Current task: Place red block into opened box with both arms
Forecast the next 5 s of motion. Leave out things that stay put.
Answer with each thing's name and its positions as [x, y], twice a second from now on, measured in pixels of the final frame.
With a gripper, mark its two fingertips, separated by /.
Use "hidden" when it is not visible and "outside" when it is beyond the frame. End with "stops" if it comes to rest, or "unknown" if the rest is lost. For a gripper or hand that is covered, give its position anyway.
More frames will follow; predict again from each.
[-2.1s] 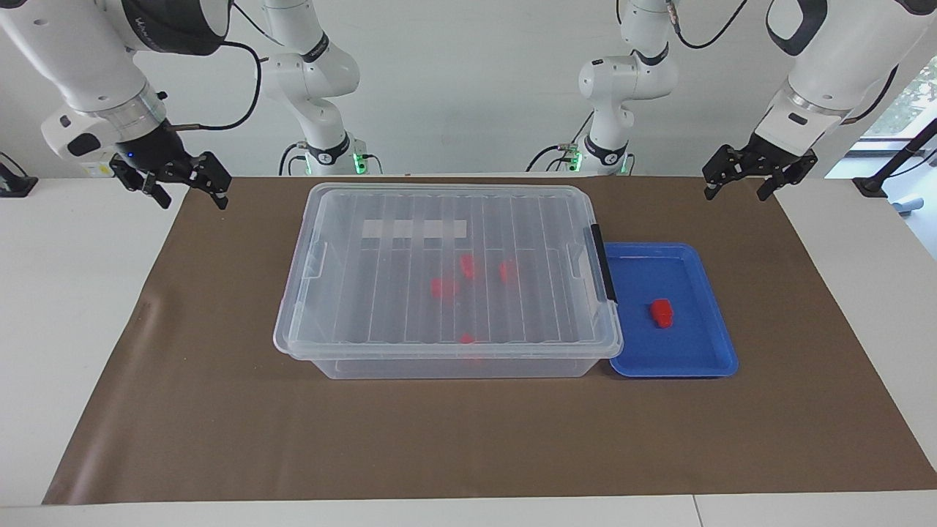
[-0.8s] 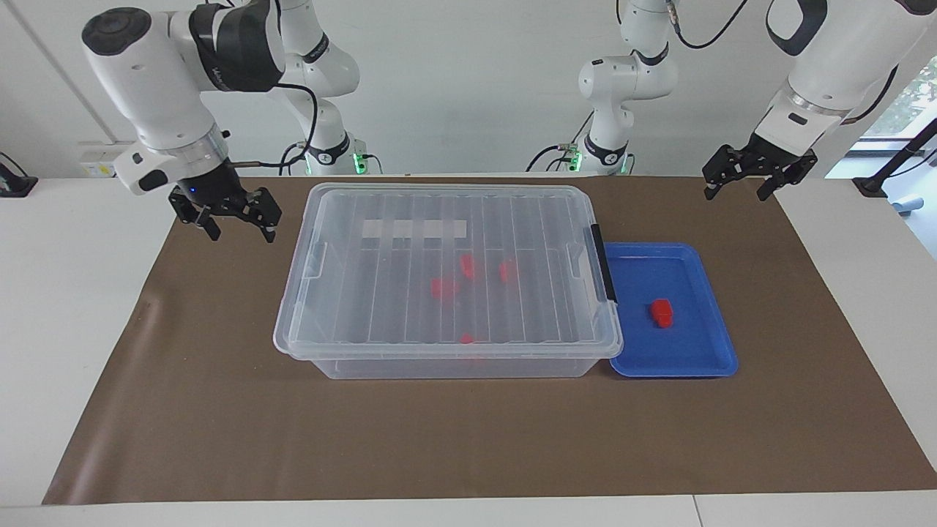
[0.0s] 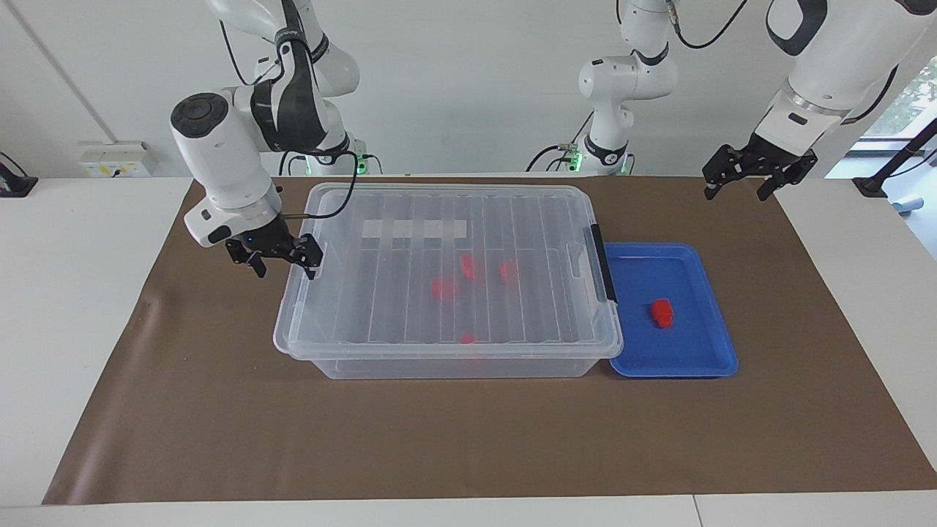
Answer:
clear plastic box lid: [448, 269] [448, 269] [413, 268] [379, 266] [350, 265] [340, 263] stops
robot's left gripper: [714, 194]/[763, 194] [714, 194]/[763, 194] [714, 194]/[763, 194] [714, 194]/[763, 194] [708, 201]/[756, 201] [687, 243]/[731, 243] [665, 284]/[705, 284] [649, 309]/[688, 308] [648, 311]/[686, 311] [651, 317]/[682, 316] [659, 318]/[673, 318]
robot's right gripper: [264, 274]/[310, 276] [255, 275]/[301, 276] [224, 277]/[271, 276] [180, 276]/[228, 271] [161, 273]/[210, 267] [151, 272]/[201, 265] [148, 271]/[197, 264] [155, 267]/[206, 260] [171, 222]/[226, 216] [184, 205]/[237, 202] [183, 205]/[237, 202]

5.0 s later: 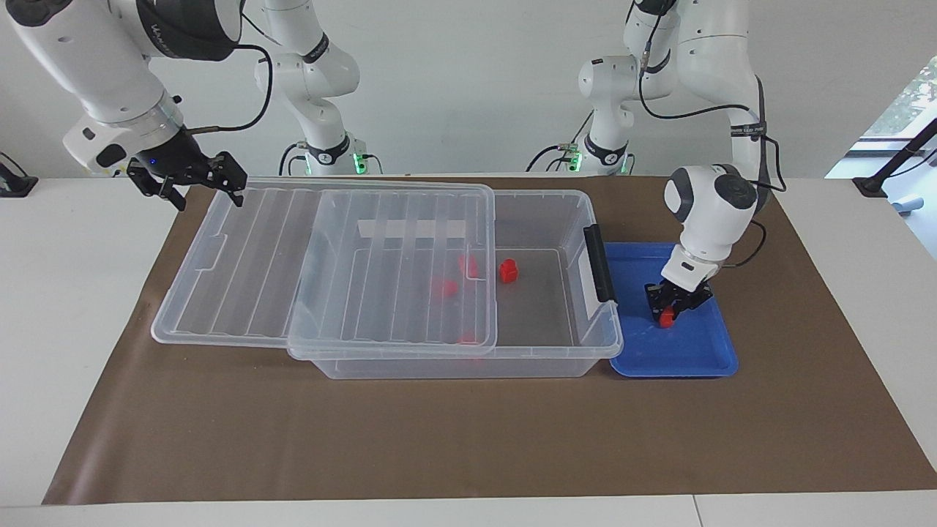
red block: [665, 313] [680, 284] [653, 260] [601, 265] [551, 289] [537, 314] stops
robot's left gripper: [659, 318]/[673, 318] [675, 289]/[691, 289] [636, 255]/[654, 257] [565, 260]/[582, 261] [539, 298]/[555, 299] [529, 319]/[544, 319] [520, 313]/[560, 312] [532, 276]/[575, 275] [580, 245]/[625, 240] [659, 253]/[704, 247] [710, 214]/[759, 212]
robot's right gripper: [183, 205]/[237, 202] [178, 206]/[231, 203] [178, 206]/[231, 204] [177, 206]/[231, 204] [177, 206]/[231, 204] [177, 206]/[231, 204] [176, 207]/[230, 205] [166, 217]/[198, 215] [151, 228]/[152, 228] [168, 255]/[168, 255] [174, 257]/[174, 257]

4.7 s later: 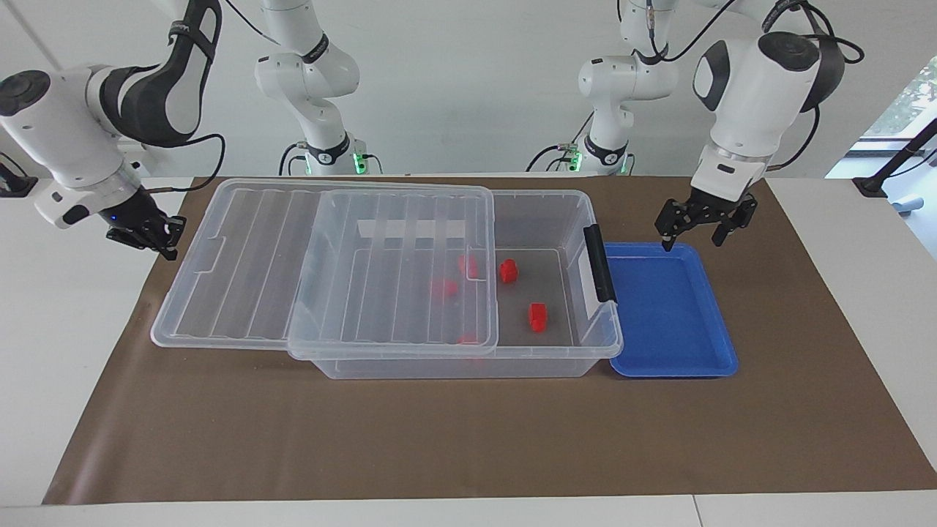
clear plastic box lid: [334, 263] [334, 263] [357, 266] [402, 268] [424, 269] [434, 269] [441, 269] [445, 269] stops
robot's left gripper: [682, 241]/[729, 236] [713, 194]/[763, 194] [709, 190]/[761, 192] [711, 190]/[762, 191] [715, 189]/[766, 190] [711, 189]/[762, 190] stops
robot's right gripper: [171, 256]/[171, 256] [178, 258]/[178, 258] [204, 264]/[205, 264] [243, 267]/[243, 267] [268, 267]/[269, 267] [274, 266]/[274, 266] [283, 265]/[283, 265] [284, 265]/[285, 265] [288, 265]/[289, 265] [283, 254]/[283, 254] [226, 207]/[227, 207]

